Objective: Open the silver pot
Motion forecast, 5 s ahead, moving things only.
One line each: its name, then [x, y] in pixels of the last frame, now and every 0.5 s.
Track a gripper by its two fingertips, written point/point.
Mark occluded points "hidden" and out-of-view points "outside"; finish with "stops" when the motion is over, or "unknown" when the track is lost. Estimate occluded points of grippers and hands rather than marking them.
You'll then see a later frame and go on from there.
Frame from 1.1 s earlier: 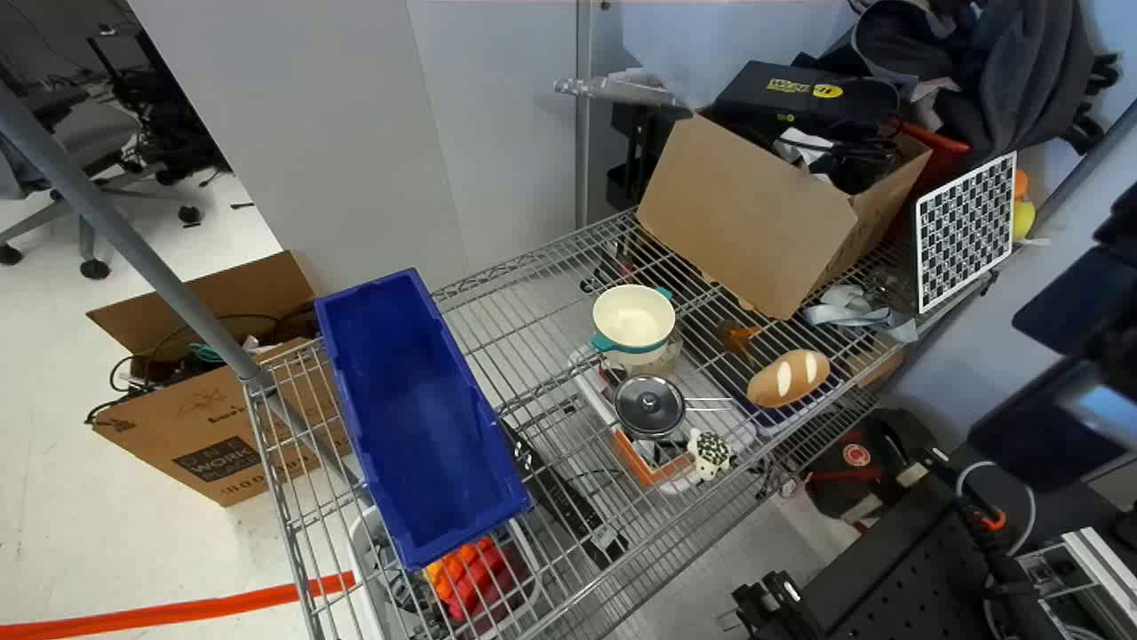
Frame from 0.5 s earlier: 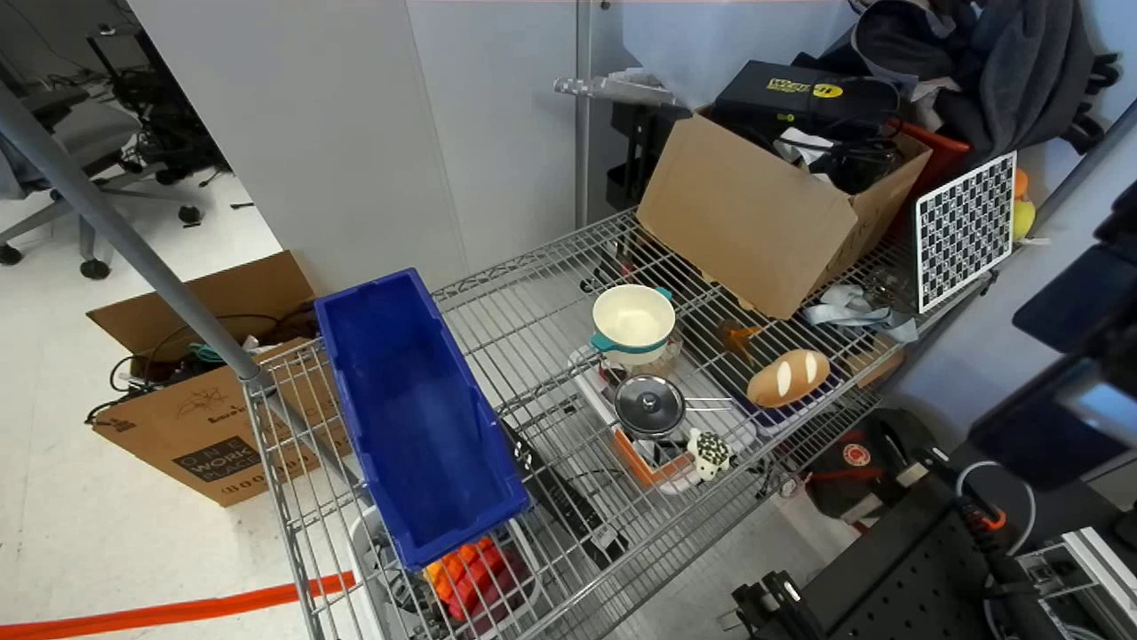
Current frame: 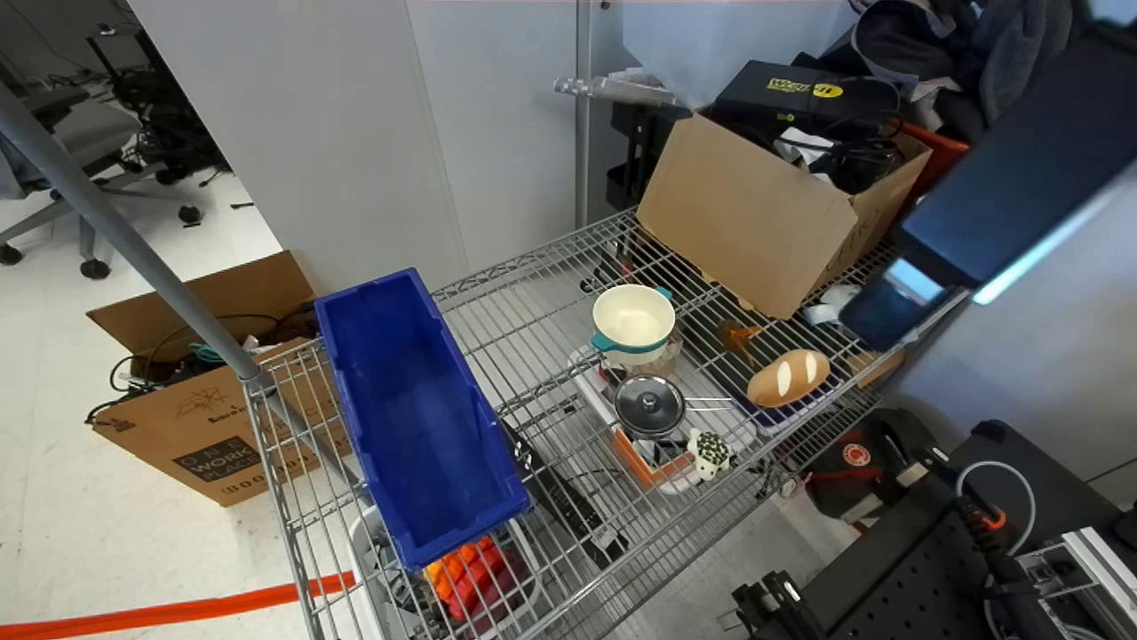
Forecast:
silver pot lid: [648, 404] [648, 404] [648, 404] [648, 404] [648, 404] [648, 404] [648, 404] [649, 404] [644, 407] [621, 420] [608, 428]
gripper: [943, 272]/[872, 328] [849, 245]/[772, 271] [801, 291]/[731, 318] [763, 327]/[701, 356] [712, 352]/[654, 381] [683, 366]/[629, 394] [676, 373]/[623, 401] [670, 384]/[634, 402] [653, 393]/[641, 398] [636, 385]/[624, 391] [615, 440]/[603, 449]

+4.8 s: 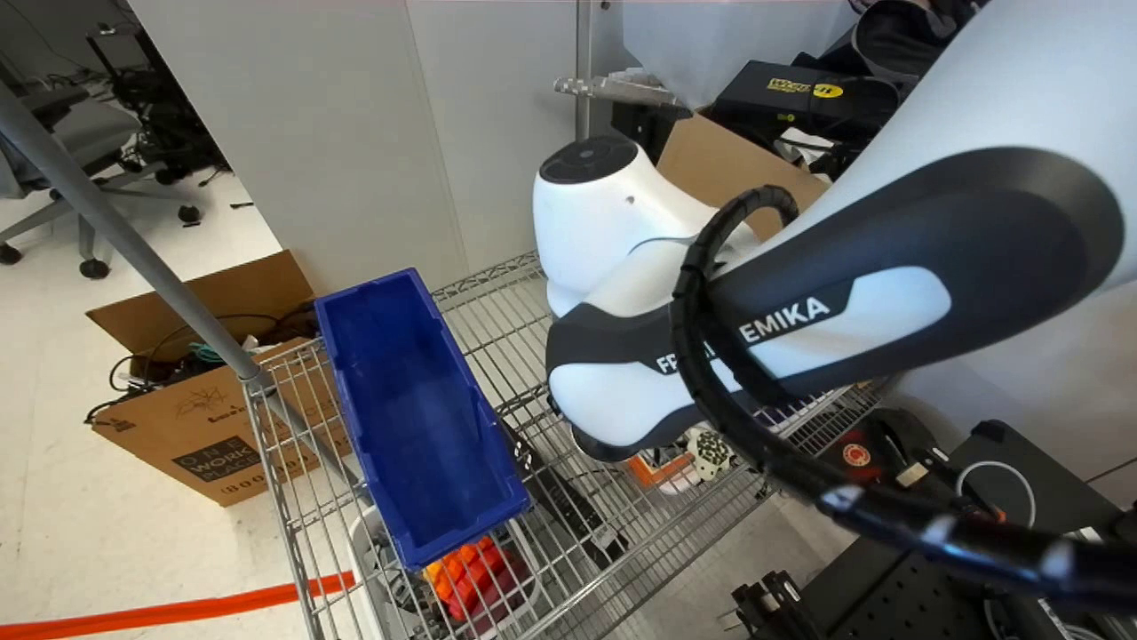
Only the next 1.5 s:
gripper: [615, 412]/[603, 419] [625, 465]/[614, 475] [637, 471]/[615, 496] [669, 454]/[627, 508]

